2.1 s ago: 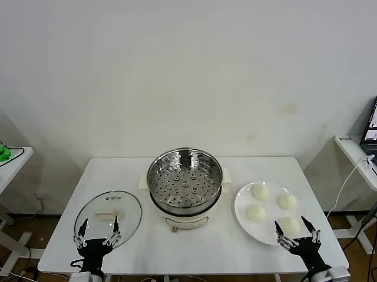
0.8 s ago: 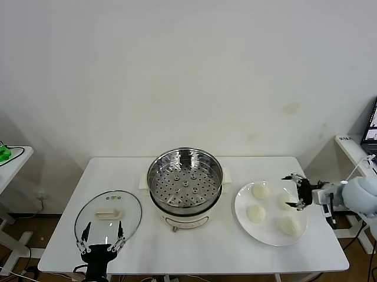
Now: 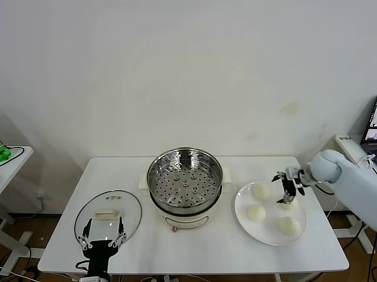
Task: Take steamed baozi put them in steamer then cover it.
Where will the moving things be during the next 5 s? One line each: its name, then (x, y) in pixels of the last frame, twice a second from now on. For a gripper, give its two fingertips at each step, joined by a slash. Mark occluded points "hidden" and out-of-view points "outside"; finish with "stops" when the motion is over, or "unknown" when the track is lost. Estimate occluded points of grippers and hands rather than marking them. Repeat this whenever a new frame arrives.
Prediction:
white baozi: (260, 192) (260, 192) (260, 192) (260, 192) (261, 190) (260, 182) (249, 156) (214, 141) (188, 144) (183, 154) (182, 160)
robot's right gripper: (269, 182)/(273, 201) (264, 182)/(269, 201) (260, 186)/(266, 204) (259, 186)/(265, 204) (261, 189)/(265, 202) (261, 173)/(265, 186) (240, 139)/(244, 153) (200, 130)/(208, 143) (180, 144)/(192, 155) (177, 155)/(190, 162) (178, 162)/(192, 168)

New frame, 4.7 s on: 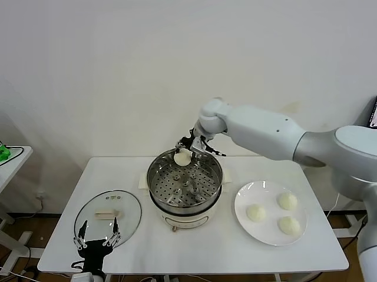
white baozi: (183, 158) (182, 161) (181, 163) (181, 165) stops
robot's left gripper: (85, 221)/(115, 218) (84, 221)/(113, 218) (84, 220)/(114, 217) (85, 221)/(115, 217) (87, 221)/(117, 218) (93, 216)/(123, 215) stops
robot's right gripper: (178, 158)/(191, 165) (177, 163)/(191, 169) (175, 165)/(189, 170) (173, 160)/(192, 168) (187, 139)/(206, 151) (249, 161)/(264, 178) (264, 196)/(275, 218) (263, 203)/(273, 224) (254, 204)/(262, 224) (252, 206)/(260, 225) (254, 210)/(258, 219)

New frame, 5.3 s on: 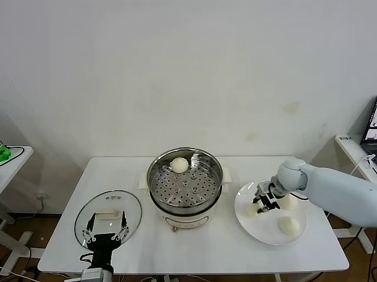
white baozi: (254, 209) (254, 186) (232, 158) (197, 155) (175, 168) (167, 177) (162, 183) stops
robot's left gripper: (94, 214)/(123, 212) (97, 211)/(126, 210) (96, 207)/(125, 206) (89, 204)/(119, 201) (87, 202)/(117, 199) (85, 201)/(116, 198) (86, 202)/(116, 199) (86, 202)/(116, 199) (87, 203)/(117, 200) (89, 205)/(119, 202) (91, 210)/(121, 208)
robot's right gripper: (254, 206)/(258, 214) (252, 175)/(255, 184) (226, 147)/(228, 157) (188, 154)/(190, 164) (168, 171)/(170, 181) (163, 179)/(165, 188) (164, 178)/(166, 188) (166, 175)/(169, 189) (171, 162)/(175, 182) (215, 141)/(221, 163) (263, 172)/(276, 193)

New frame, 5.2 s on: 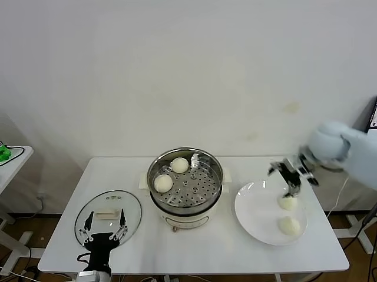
white baozi: (289, 226) (289, 226) (289, 226) (289, 226) (289, 224) (288, 219) (287, 213) (262, 170) (222, 152) (195, 165) (191, 180)
robot's left gripper: (92, 213)/(122, 211) (94, 216)/(124, 214) (92, 217)/(122, 215) (92, 217)/(121, 215) (92, 217)/(121, 215) (92, 216)/(121, 214) (92, 217)/(121, 214) (91, 216)/(121, 213) (89, 218)/(118, 215) (87, 220)/(116, 216) (86, 220)/(116, 215)
robot's right gripper: (277, 190)/(289, 212) (296, 214)/(309, 237) (293, 217)/(304, 239) (288, 217)/(298, 239) (287, 221)/(296, 241) (288, 223)/(294, 238) (283, 204)/(288, 217) (255, 155)/(260, 168) (206, 146)/(215, 158) (186, 172)/(199, 181) (184, 185)/(197, 192)

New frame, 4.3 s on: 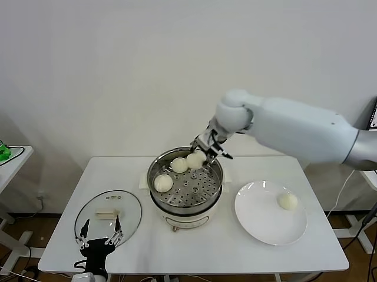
white baozi: (196, 160) (193, 174) (189, 188) (188, 193) stops
robot's left gripper: (87, 220)/(117, 216) (87, 220)/(117, 216) (86, 219)/(116, 215) (86, 219)/(116, 215) (86, 219)/(116, 215) (89, 217)/(118, 213) (89, 211)/(118, 209) (92, 210)/(121, 208) (90, 213)/(119, 212) (90, 215)/(119, 214) (89, 216)/(118, 215)
robot's right gripper: (189, 162)/(200, 173) (184, 181)/(198, 189) (182, 190)/(196, 196) (181, 193)/(195, 199) (178, 186)/(199, 195) (187, 162)/(207, 175) (233, 147)/(247, 165) (282, 166)/(291, 186) (292, 188)/(298, 208) (289, 194)/(295, 214) (285, 194)/(290, 213)

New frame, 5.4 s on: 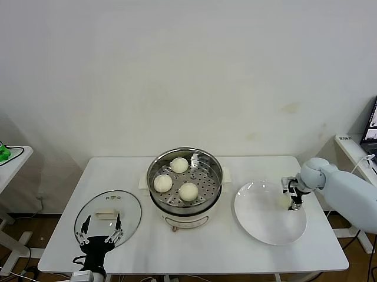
white baozi: (287, 201) (286, 199) (272, 168) (222, 150) (199, 161) (198, 169) (198, 174) (200, 175) stops
robot's left gripper: (89, 216)/(118, 215) (89, 215)/(118, 214) (90, 212)/(120, 210) (89, 210)/(118, 209) (89, 208)/(119, 206) (88, 208)/(117, 206) (88, 208)/(117, 206) (87, 208)/(117, 206) (87, 209)/(117, 206) (85, 209)/(114, 206) (73, 209)/(103, 206)
robot's right gripper: (285, 197)/(290, 213) (287, 195)/(290, 207) (263, 162)/(266, 175) (216, 148)/(218, 161) (193, 164)/(195, 178) (195, 171)/(197, 183) (198, 172)/(200, 184) (201, 173)/(203, 185) (200, 167)/(203, 187) (199, 154)/(201, 176) (206, 129)/(201, 152)

